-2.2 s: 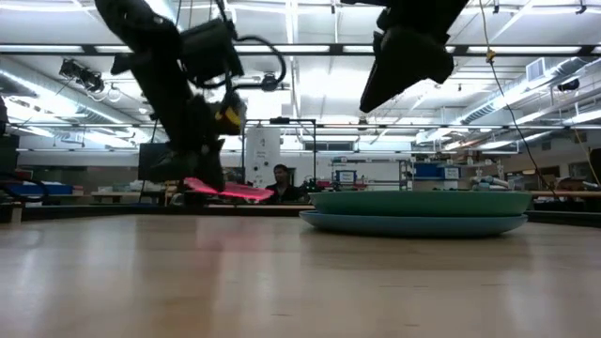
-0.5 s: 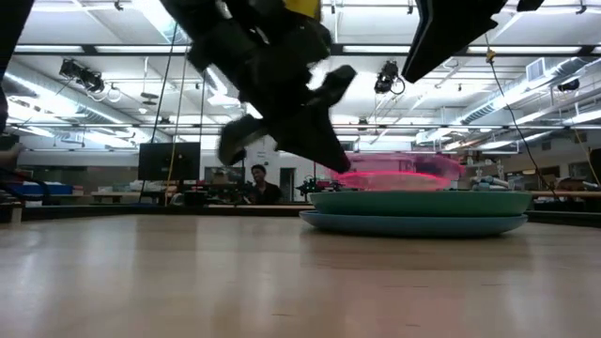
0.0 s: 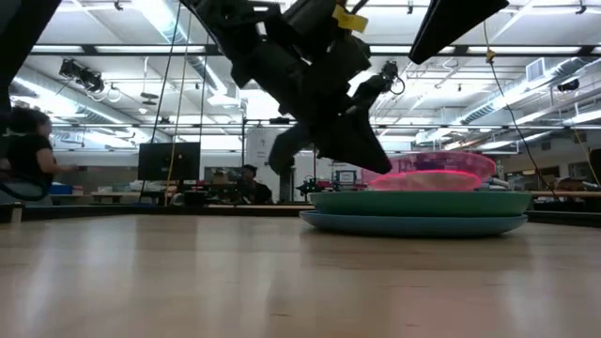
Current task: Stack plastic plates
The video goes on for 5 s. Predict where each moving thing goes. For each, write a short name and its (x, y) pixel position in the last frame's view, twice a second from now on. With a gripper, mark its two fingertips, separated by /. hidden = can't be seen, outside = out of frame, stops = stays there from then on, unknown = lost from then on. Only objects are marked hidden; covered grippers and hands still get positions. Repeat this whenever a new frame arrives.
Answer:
robot's left gripper: (387, 170)/(385, 171) (386, 163)/(373, 177) (333, 144)/(325, 149) (283, 129)/(276, 132) (244, 125)/(237, 126) (211, 104)/(205, 101) (182, 94)/(176, 88) (165, 112)/(161, 108) (148, 99)/(146, 98) stops
robot's right gripper: (416, 63)/(413, 62) (413, 62)/(411, 60) (413, 66)/(412, 63) (394, 102)/(394, 99) (396, 125)/(396, 125) (419, 83)/(420, 86) (445, 64)/(445, 69) (456, 85)/(457, 90) (459, 93)/(460, 99) stops

